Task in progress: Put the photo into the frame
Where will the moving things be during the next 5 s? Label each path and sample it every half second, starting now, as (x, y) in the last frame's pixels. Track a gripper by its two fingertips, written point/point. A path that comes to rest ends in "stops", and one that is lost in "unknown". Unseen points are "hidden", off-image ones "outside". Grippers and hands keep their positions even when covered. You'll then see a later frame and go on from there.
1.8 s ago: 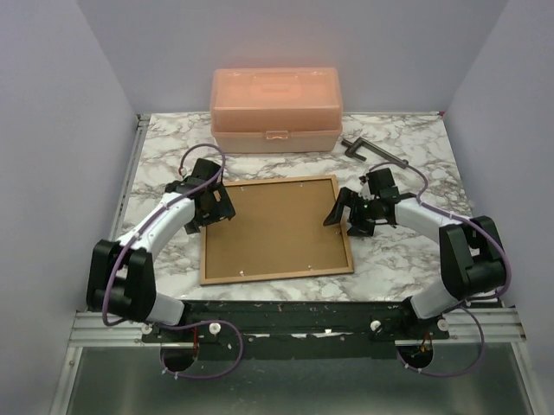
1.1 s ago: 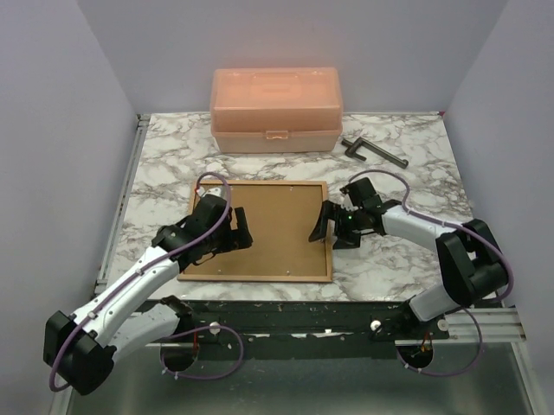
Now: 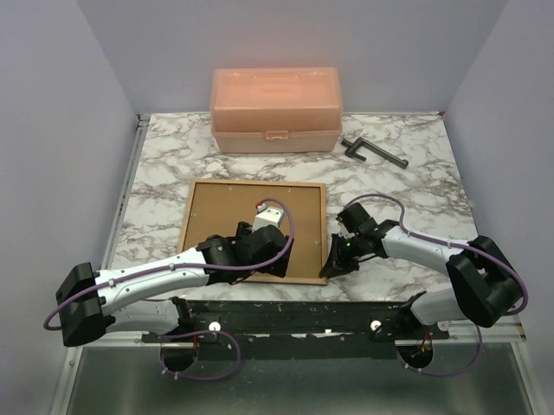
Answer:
blue picture frame with photo: (255, 230) (258, 226) (259, 223) (256, 221) (249, 219) (251, 217) (253, 220) (252, 223) (250, 226) (249, 229) (244, 234)
robot's left gripper: (254, 251)/(284, 262) (267, 254)/(293, 276) (275, 261)/(293, 285) (267, 258)/(276, 266) (261, 255)/(266, 259) (263, 252)/(269, 257) (261, 254)/(267, 259) (262, 265)/(268, 273) (263, 262)/(269, 270) (262, 261)/(268, 270) (263, 256)/(269, 264)
robot's right gripper: (326, 274)/(327, 274) (334, 266)/(335, 266) (334, 260)/(336, 260) (334, 259)/(335, 259) (320, 247)/(335, 250) (320, 221)/(345, 223) (326, 213)/(350, 202) (335, 227)/(353, 200) (340, 260)/(348, 219) (334, 279)/(329, 240) (329, 277)/(325, 246)

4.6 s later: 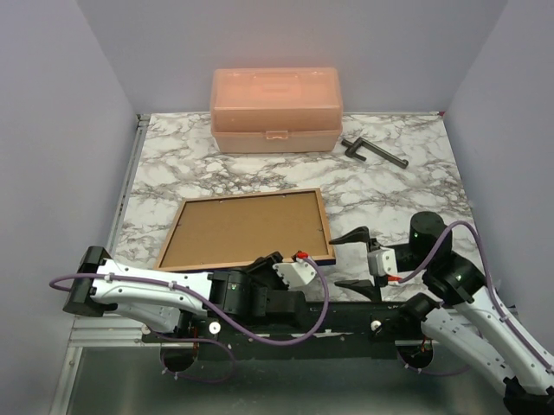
blue picture frame with photo: (248, 229) (243, 236) (239, 237) (237, 234) (234, 218) (234, 210) (235, 213) (237, 227) (239, 232) (240, 237) (242, 241)
robot's left gripper: (262, 260)/(269, 269) (263, 255)/(270, 263) (264, 253)/(271, 261) (256, 235)/(281, 258) (248, 222)/(281, 246) (246, 221)/(279, 240) (254, 227)/(286, 245) (255, 228)/(288, 245) (252, 238)/(284, 251) (258, 255)/(289, 266) (273, 269)/(295, 277)
robot's right gripper: (335, 282)/(329, 243) (326, 271)/(322, 243) (316, 249)/(315, 239) (315, 247)/(314, 236) (312, 223)/(313, 213) (302, 208)/(304, 201) (312, 206)/(312, 201) (317, 204)/(316, 200) (317, 192)/(321, 190) (330, 208)/(330, 208) (325, 214)/(348, 215)

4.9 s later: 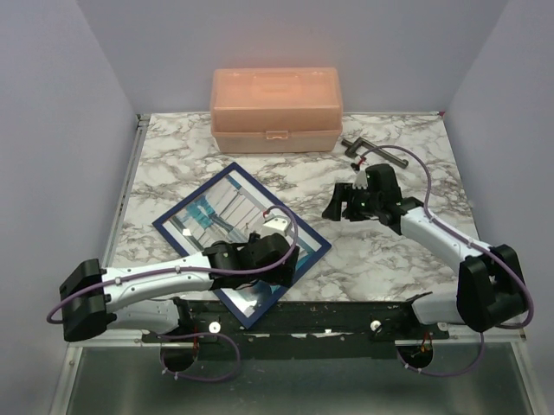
blue picture frame with photo: (241, 241) (242, 241) (247, 241) (256, 230) (258, 227) (258, 227) (261, 226) (271, 222) stops
robot's left gripper: (269, 265)/(294, 274) (287, 278)/(298, 283) (303, 275)/(307, 278) (321, 247)/(326, 249) (296, 238)/(319, 241) (263, 233)/(286, 233) (250, 237)/(274, 237) (230, 239)/(254, 236) (194, 249)/(218, 237) (184, 247)/(208, 236) (194, 244)/(217, 234)
robot's right gripper: (324, 214)/(343, 213) (329, 218)/(353, 222) (334, 229)/(358, 236) (340, 234)/(364, 244) (332, 244)/(355, 254) (316, 252)/(334, 256) (320, 247)/(328, 248) (335, 234)/(342, 233) (337, 233)/(353, 233) (326, 244)/(343, 247) (326, 240)/(343, 245)

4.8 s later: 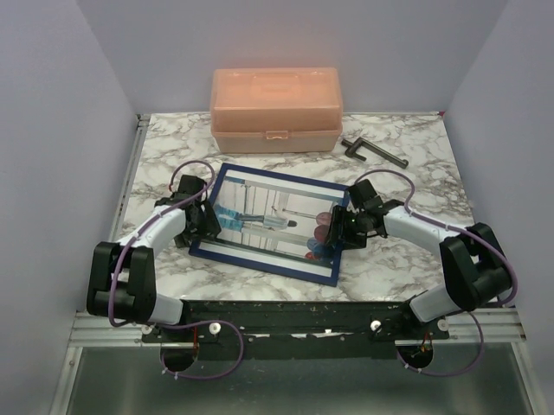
blue picture frame with photo: (273, 223) (276, 219) (279, 218) (283, 227) (287, 241) (289, 241) (289, 241) (288, 240) (287, 233) (288, 227) (289, 227)
robot's left gripper: (191, 244)/(215, 234) (198, 246)/(220, 237) (213, 261)/(236, 257) (242, 295)/(266, 293) (274, 326)/(301, 330) (302, 294)/(323, 299) (271, 254)/(288, 251) (244, 252)/(268, 248) (218, 251)/(246, 244) (207, 257)/(234, 246) (218, 257)/(243, 247)
robot's right gripper: (325, 243)/(342, 247) (328, 236)/(345, 241) (330, 215)/(347, 219) (328, 198)/(345, 200) (321, 193)/(343, 196) (330, 207)/(357, 212) (342, 251)/(363, 259) (340, 252)/(349, 255) (340, 239)/(348, 241) (342, 220)/(353, 221) (328, 230)/(348, 236)

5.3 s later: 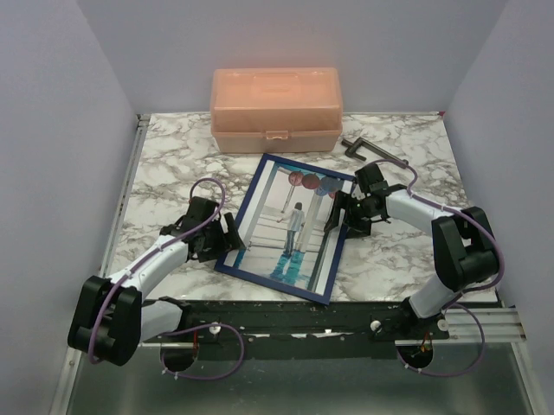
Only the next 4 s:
robot's left gripper: (221, 255)/(244, 246) (228, 258)/(250, 251) (240, 268)/(263, 261) (234, 264)/(259, 256) (208, 224)/(233, 217) (176, 222)/(206, 214) (172, 207)/(203, 202) (167, 187)/(198, 184) (167, 187)/(198, 185)
robot's right gripper: (325, 229)/(345, 236) (324, 217)/(344, 224) (327, 210)/(347, 216) (324, 214)/(348, 221) (341, 208)/(367, 214) (373, 209)/(402, 215) (375, 208)/(403, 213) (380, 195)/(408, 201) (380, 189)/(408, 195)

